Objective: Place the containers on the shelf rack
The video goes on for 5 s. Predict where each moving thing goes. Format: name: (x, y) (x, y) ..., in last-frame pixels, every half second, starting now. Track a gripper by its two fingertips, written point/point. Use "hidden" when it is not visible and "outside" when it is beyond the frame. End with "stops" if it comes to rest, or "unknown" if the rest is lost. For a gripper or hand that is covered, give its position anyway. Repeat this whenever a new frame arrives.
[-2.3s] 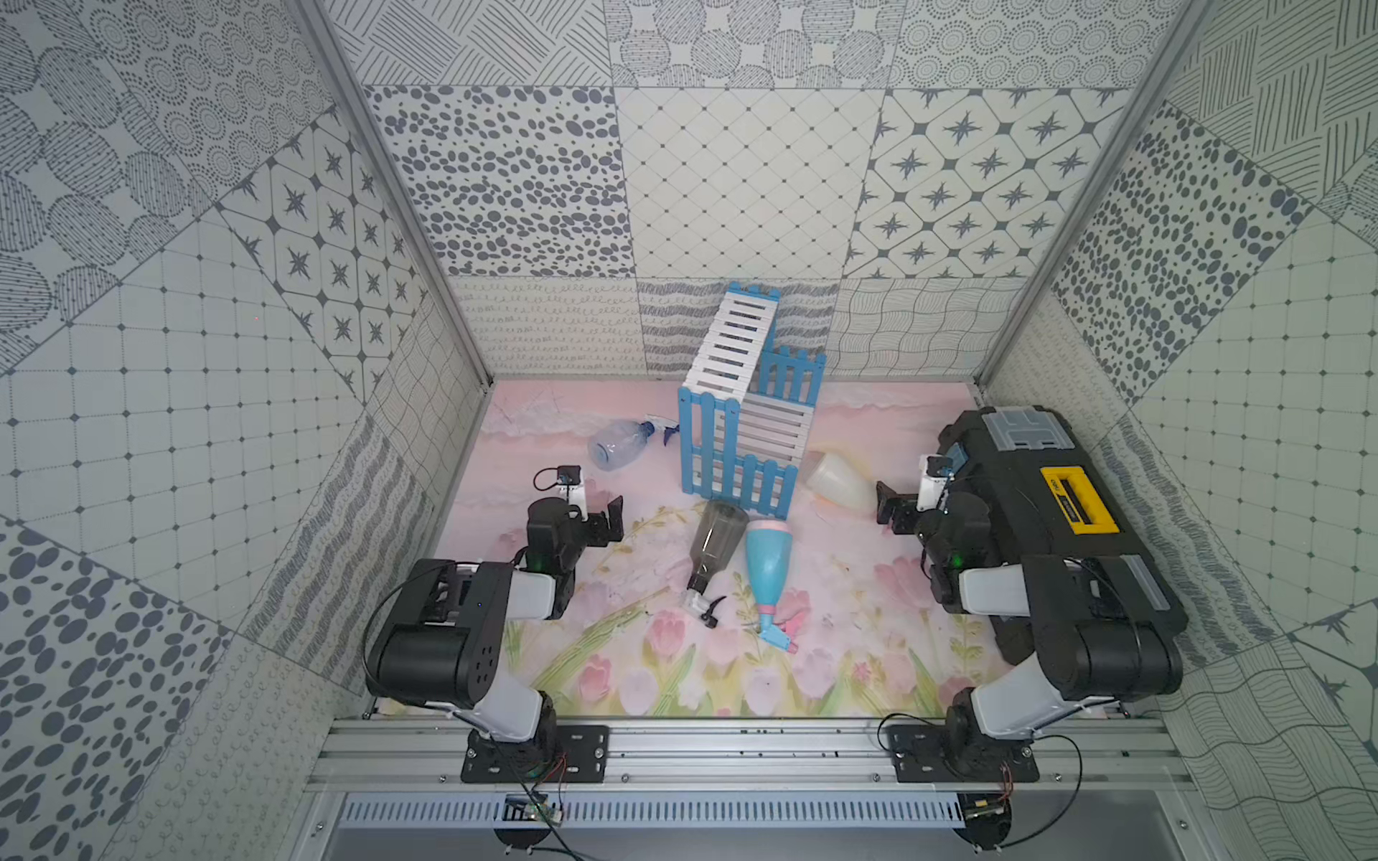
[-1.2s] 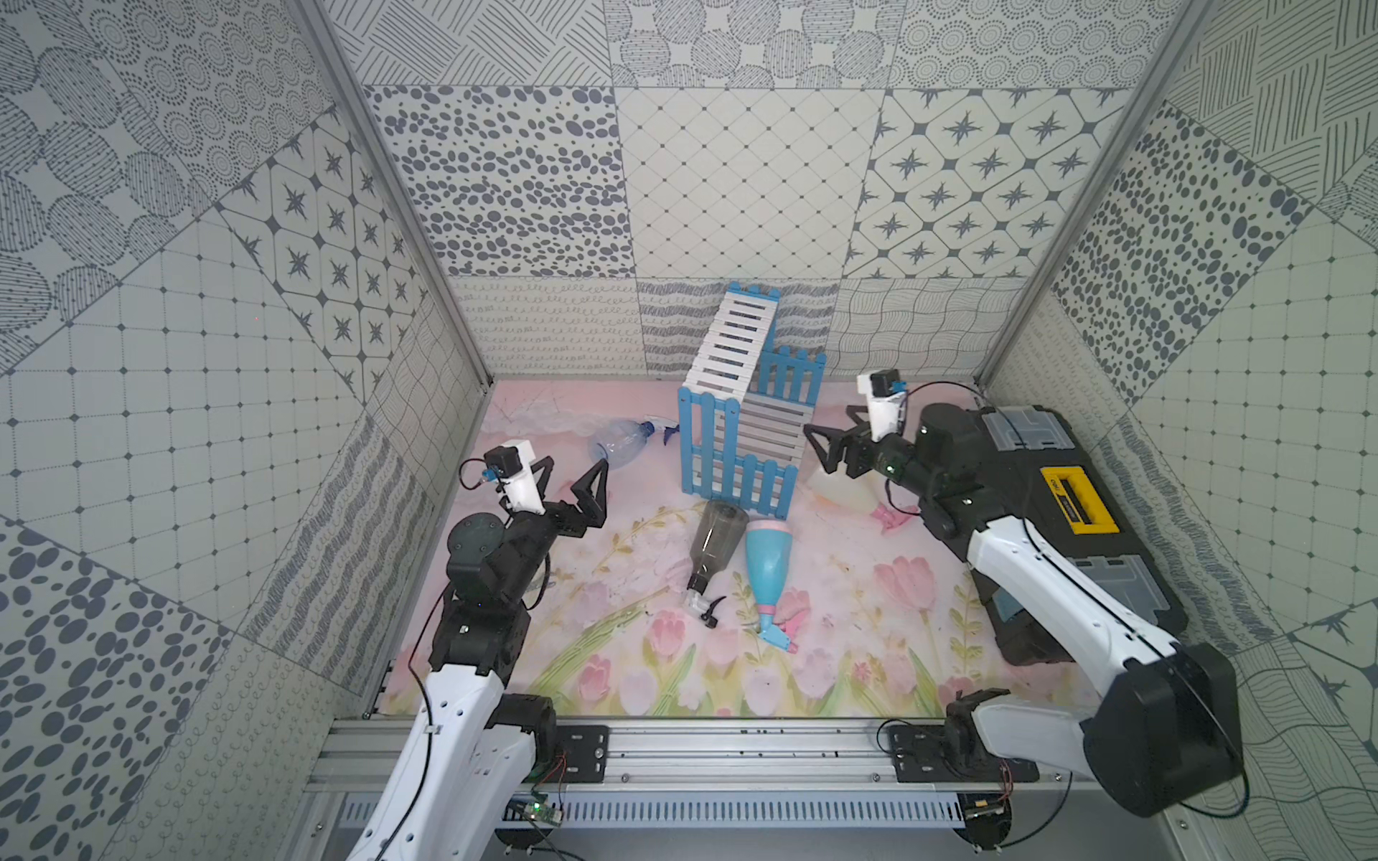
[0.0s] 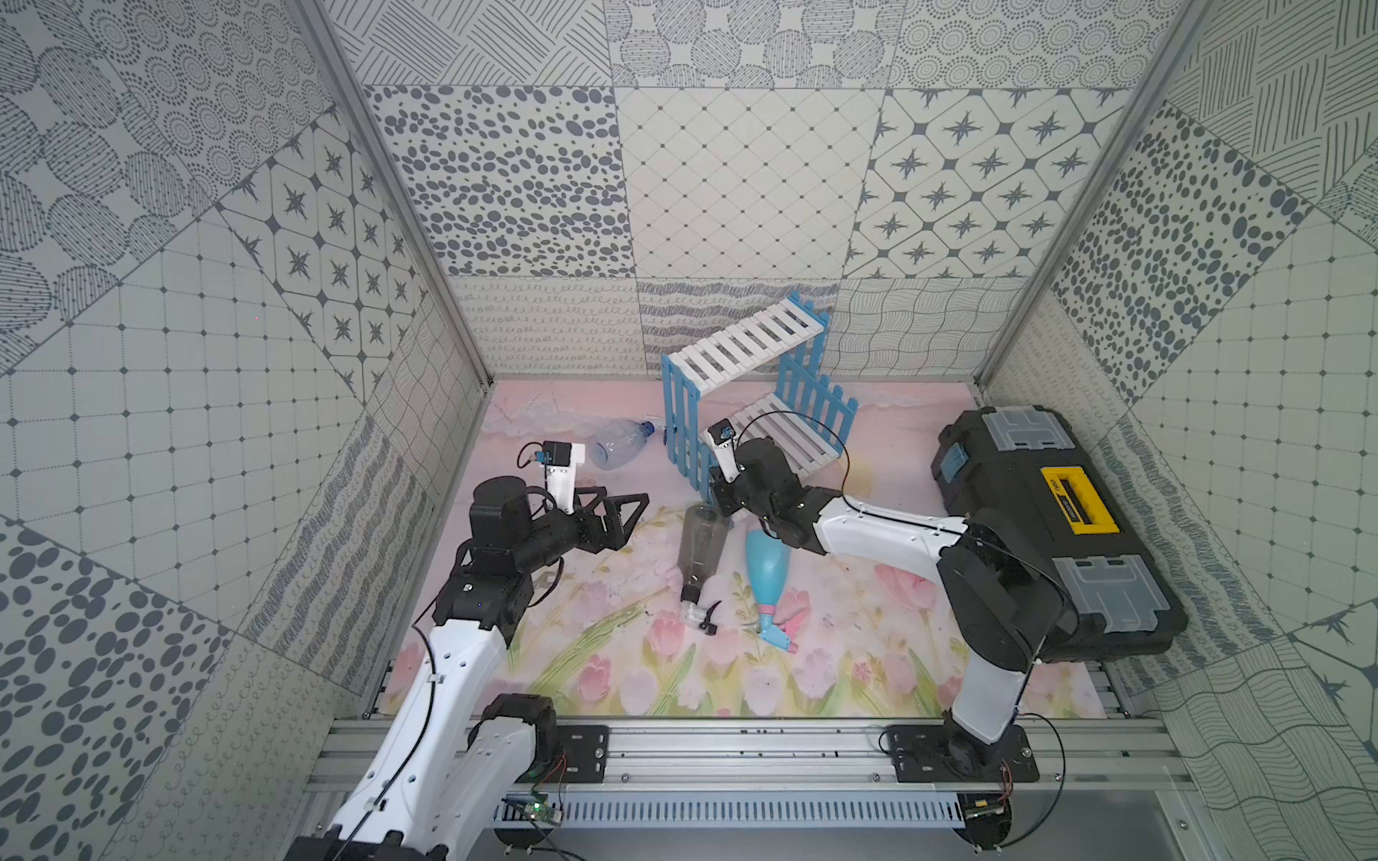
blue spray bottle: (769, 577) (769, 577) (769, 577) (769, 577) (769, 577) (767, 577) (765, 571) (759, 560) (754, 557) stops
robot's left gripper: (606, 491)/(646, 498) (607, 494)/(648, 501) (609, 497)/(650, 504) (608, 500)/(650, 508) (638, 512)/(676, 527) (646, 514)/(683, 533) (650, 528)/(684, 537) (701, 541)/(729, 539) (720, 554)/(750, 545) (734, 555)/(763, 546) (740, 545)/(760, 537)
robot's right gripper: (710, 470)/(717, 466) (684, 467)/(692, 465) (667, 469)/(713, 462) (733, 489)/(784, 483) (746, 576)/(793, 579) (746, 569)/(787, 571) (746, 578)/(776, 573) (732, 570)/(756, 548) (727, 574)/(749, 550) (727, 576)/(748, 553) (728, 575)/(763, 540)

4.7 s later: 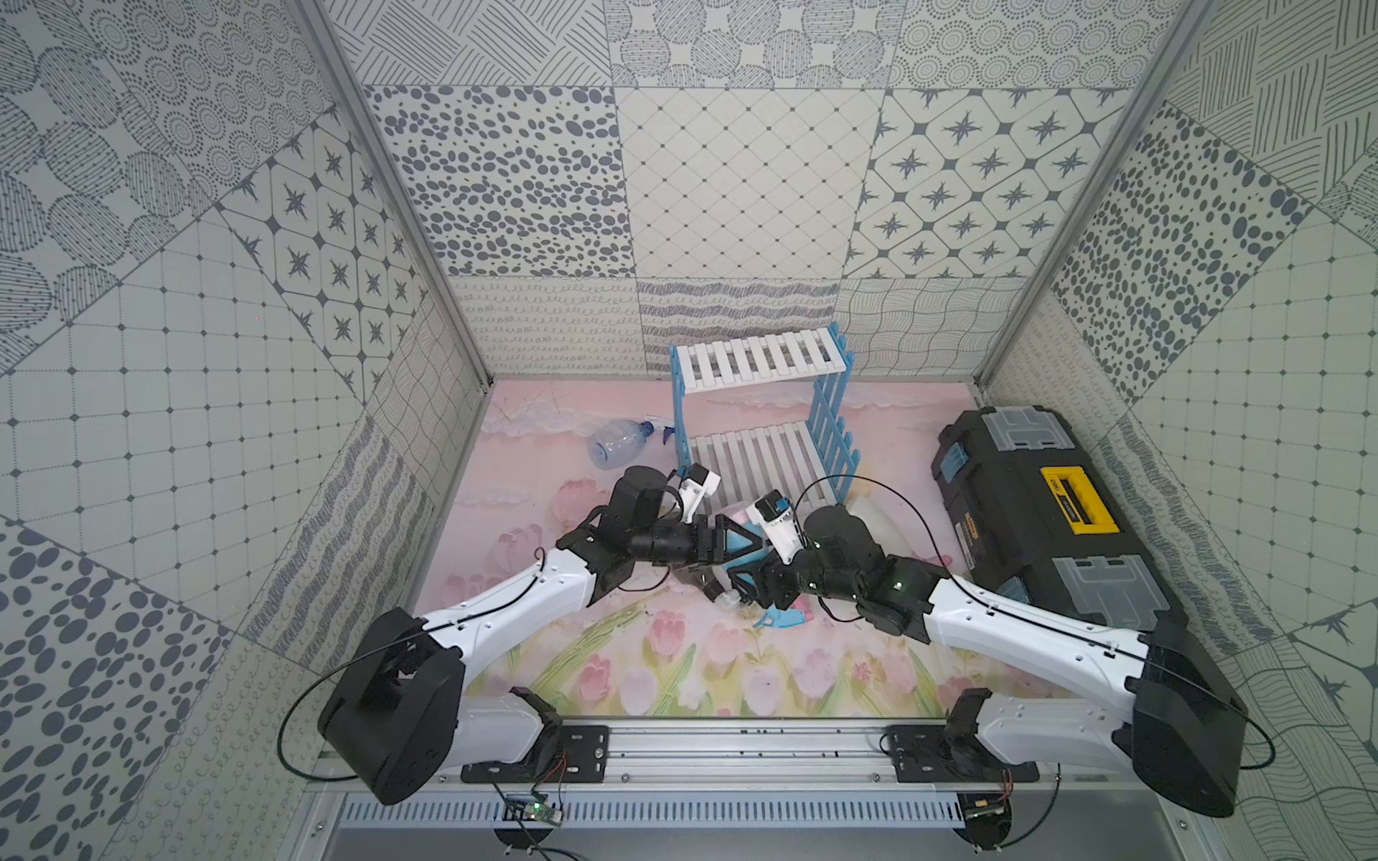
blue spray bottle: (754, 557) (754, 540) (742, 485) (728, 457) (717, 437) (720, 437) (732, 435) (804, 422) (850, 368) (836, 390) (823, 428)
robot's left gripper: (739, 552)/(762, 545) (737, 536)/(755, 524) (720, 486)/(728, 464) (705, 455)/(702, 428) (700, 450)/(695, 423) (702, 451)/(696, 423) (705, 458)/(696, 415) (668, 500)/(671, 463) (655, 497)/(693, 487) (651, 501)/(698, 513) (648, 516)/(695, 530)
robot's right gripper: (727, 575)/(752, 552) (746, 543)/(784, 512) (814, 484)/(832, 503) (771, 481)/(778, 498) (770, 461)/(774, 474) (765, 445)/(767, 456) (768, 447)/(769, 451) (855, 456)/(861, 458) (873, 361)/(884, 360) (852, 374)/(862, 371) (833, 401)/(842, 398)

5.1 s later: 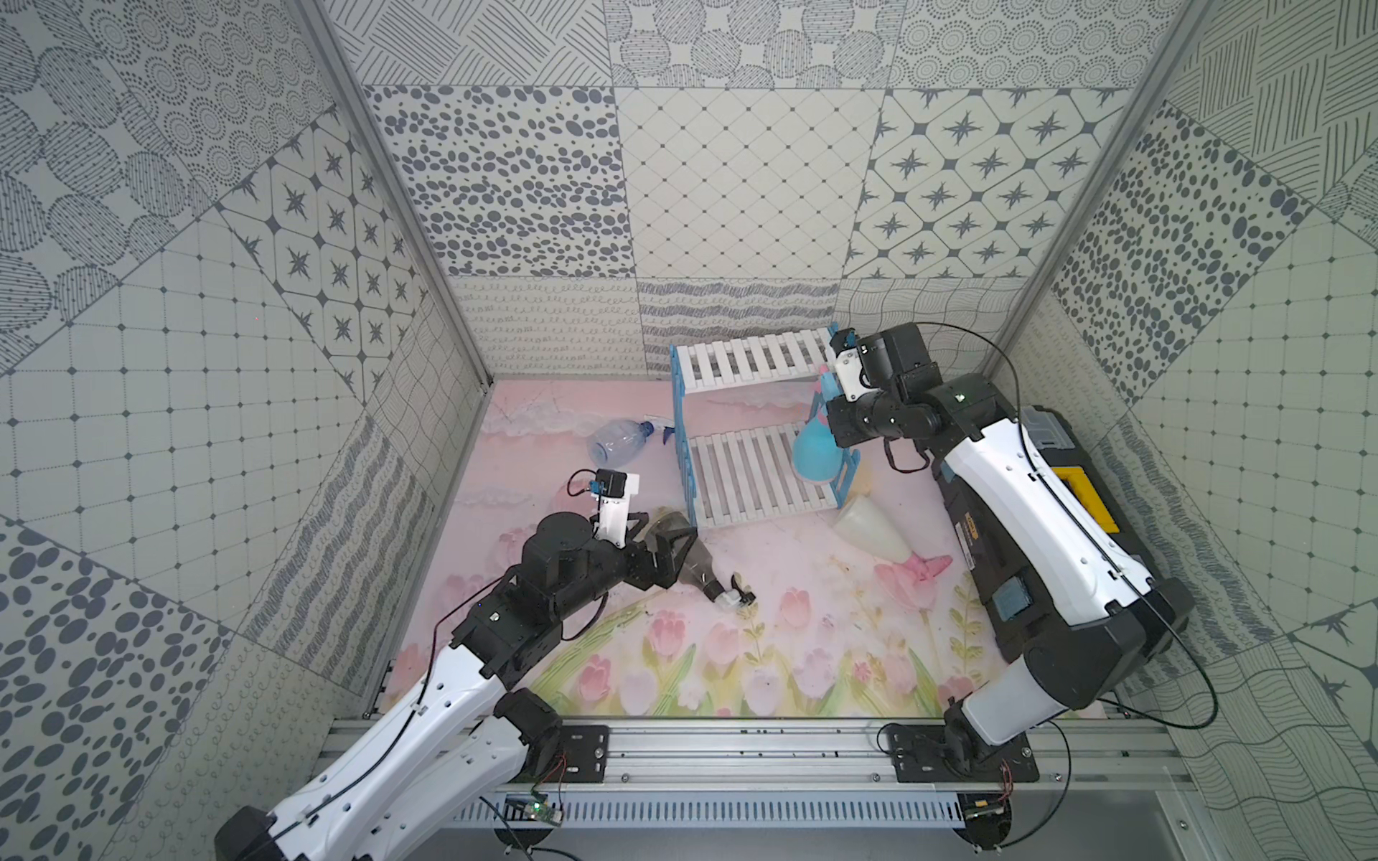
blue spray bottle: (820, 437) (815, 455) (806, 430) (800, 421) stops
robot's left gripper: (647, 516)/(694, 531) (647, 517)/(694, 532) (644, 517)/(692, 535) (645, 522)/(692, 541) (646, 525)/(693, 543) (646, 527)/(693, 545) (646, 527)/(692, 545) (646, 526)/(693, 547) (670, 518)/(712, 553) (679, 520)/(718, 559) (683, 523)/(720, 562)
robot's right gripper: (832, 417)/(841, 415) (829, 437)/(837, 435) (817, 412)/(825, 410) (810, 407)/(818, 406) (808, 408)/(815, 406) (800, 409)/(820, 404) (797, 414)/(826, 407) (813, 425)/(858, 423) (884, 534)/(925, 562) (907, 578)/(935, 600) (912, 578)/(926, 588)

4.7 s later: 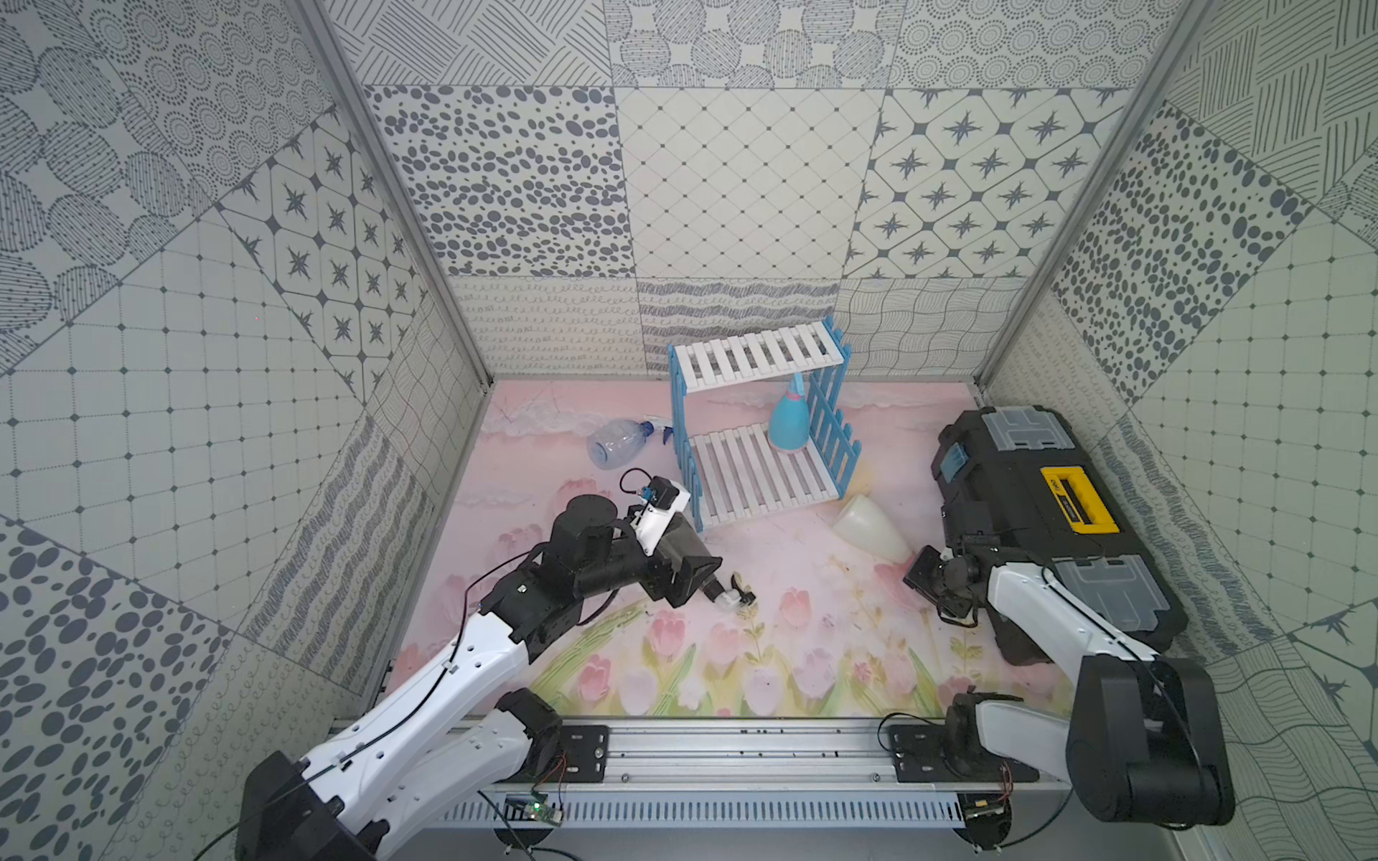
white spray bottle with pink nozzle: (883, 538) (884, 535) (870, 538) (802, 554) (761, 548) (753, 543) (750, 544) (743, 530) (744, 514) stops
robot's left gripper: (682, 522)/(719, 561) (684, 523)/(721, 562) (686, 522)/(723, 561) (708, 520)/(741, 558) (723, 536)/(753, 574) (715, 550)/(745, 592) (720, 563)/(740, 593) (716, 562)/(739, 589) (733, 555)/(753, 573) (745, 549)/(761, 567) (746, 551)/(761, 567)
robot's right gripper: (910, 578)/(933, 596) (915, 578)/(921, 583) (912, 579)/(914, 581) (844, 571)/(846, 570) (811, 544)/(813, 543) (803, 540)/(805, 538) (804, 535)/(806, 534) (790, 538)/(843, 506) (790, 498)/(813, 489) (784, 481)/(795, 479) (782, 469)/(787, 469)

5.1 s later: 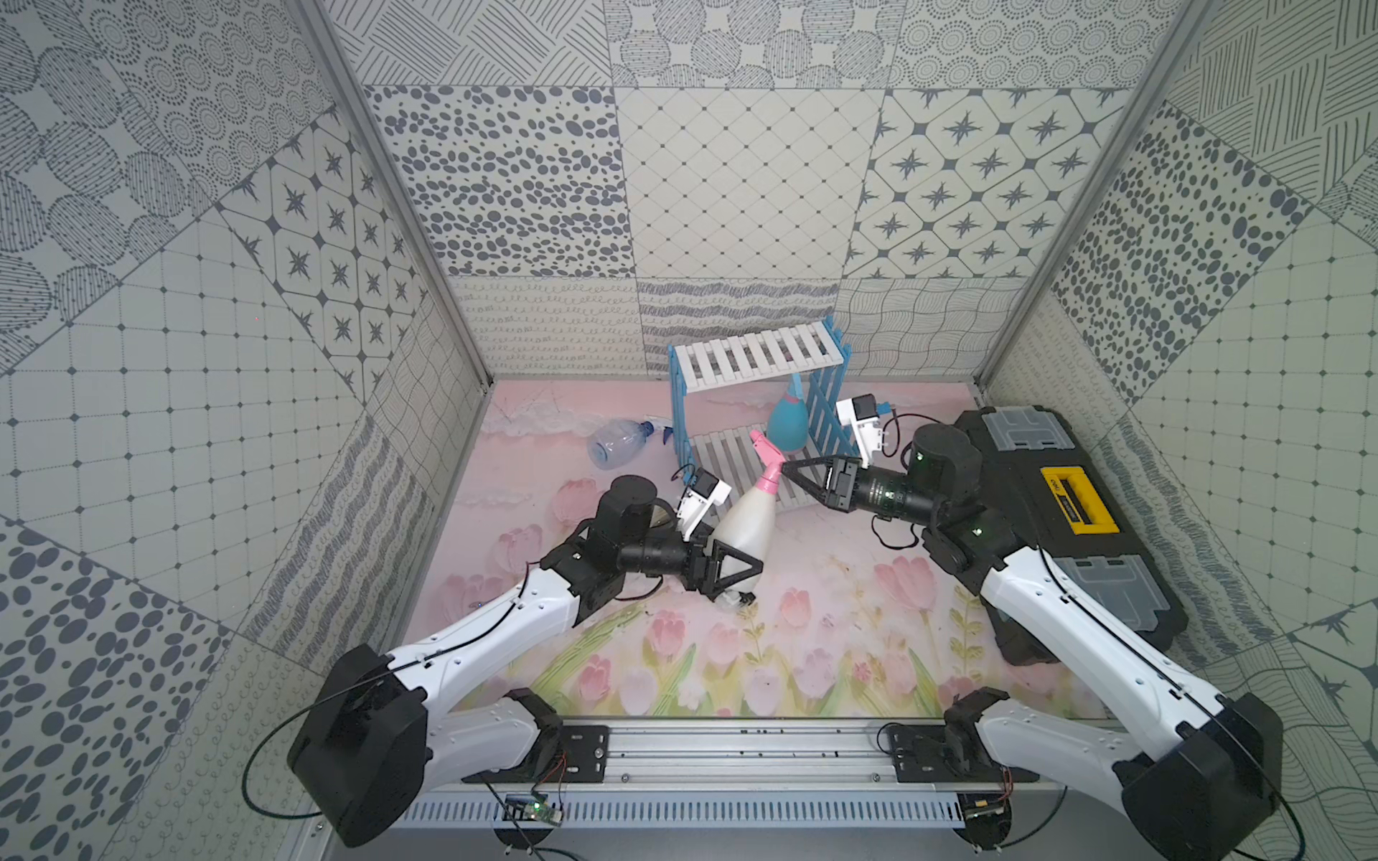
white spray bottle with pink nozzle: (749, 508) (749, 508) (761, 516) (758, 491) (730, 466) (716, 448) (715, 438) stops
robot's left gripper: (746, 551)/(761, 567) (744, 547)/(764, 569) (732, 535)/(755, 559) (679, 496)/(712, 531) (665, 507)/(703, 546) (663, 513)/(700, 554) (664, 514)/(701, 555) (663, 515)/(700, 556) (662, 515)/(699, 556) (630, 492)/(676, 524) (608, 426)/(654, 442)
robot's right gripper: (782, 469)/(787, 469) (781, 468)/(785, 468) (795, 470)/(799, 468) (776, 469)/(784, 465) (740, 451)/(748, 448) (721, 420)/(730, 417) (714, 410)/(722, 408) (706, 410)/(720, 406) (698, 420)/(728, 410) (729, 428)/(781, 409) (771, 467)/(821, 439)

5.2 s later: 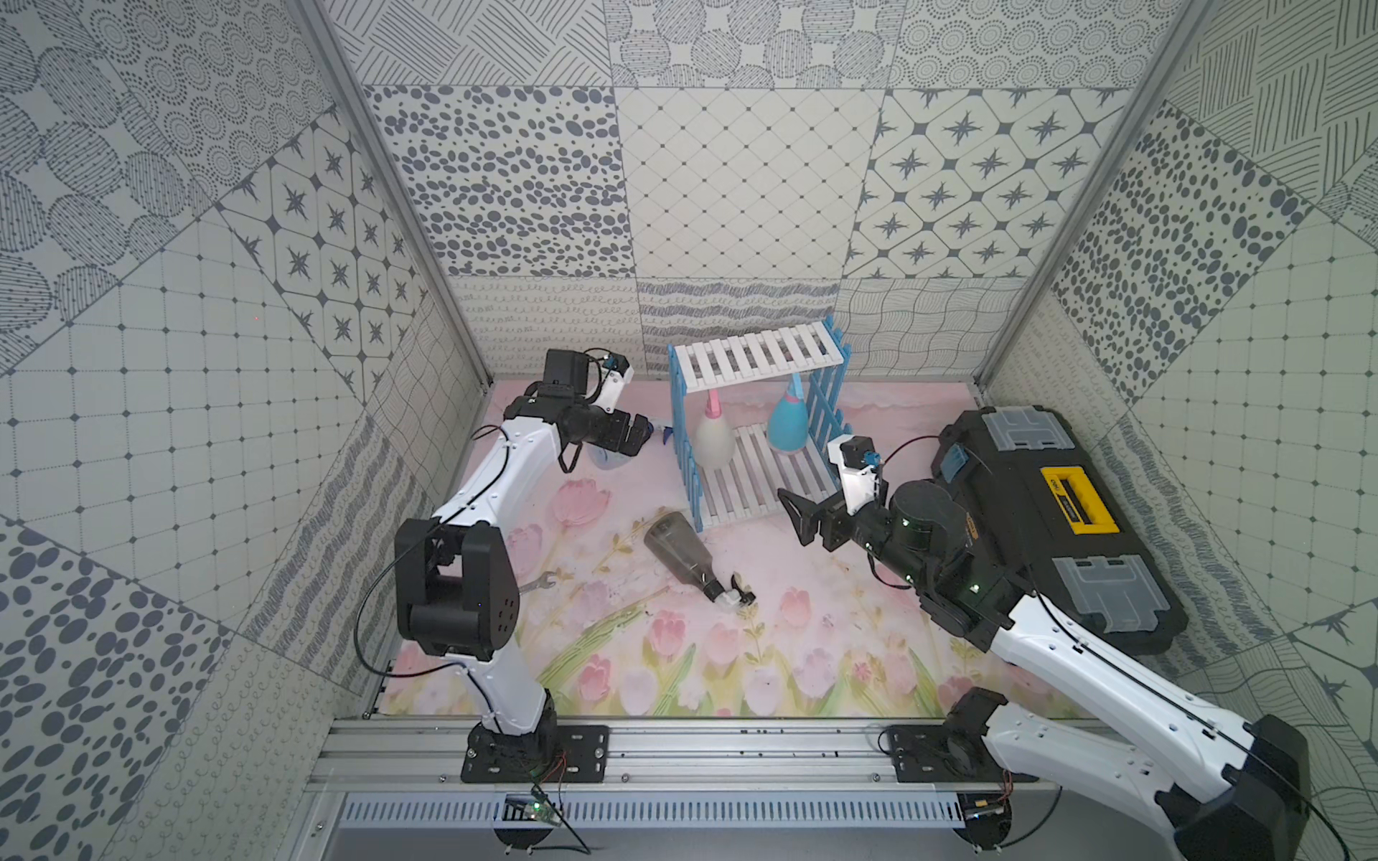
clear spray bottle with blue and white nozzle: (627, 443) (627, 443) (627, 443) (616, 447) (600, 440) (641, 445) (725, 477) (752, 491) (760, 507) (764, 538) (745, 575)
robot's left gripper: (607, 421)/(651, 436) (610, 423)/(650, 440) (609, 437)/(647, 456) (611, 441)/(641, 458) (558, 448)/(598, 458) (601, 446)/(647, 459) (698, 484)/(741, 509) (721, 491)/(763, 516) (727, 500)/(780, 534) (732, 497)/(769, 530) (735, 498)/(744, 516)
robot's right gripper: (780, 492)/(828, 464) (786, 511)/(833, 486) (786, 514)/(833, 489) (791, 515)/(837, 491) (808, 502)/(854, 488) (800, 472)/(827, 472) (779, 454)/(799, 463) (784, 459)/(793, 464) (798, 469)/(802, 471) (788, 496)/(792, 495) (773, 523)/(773, 520)

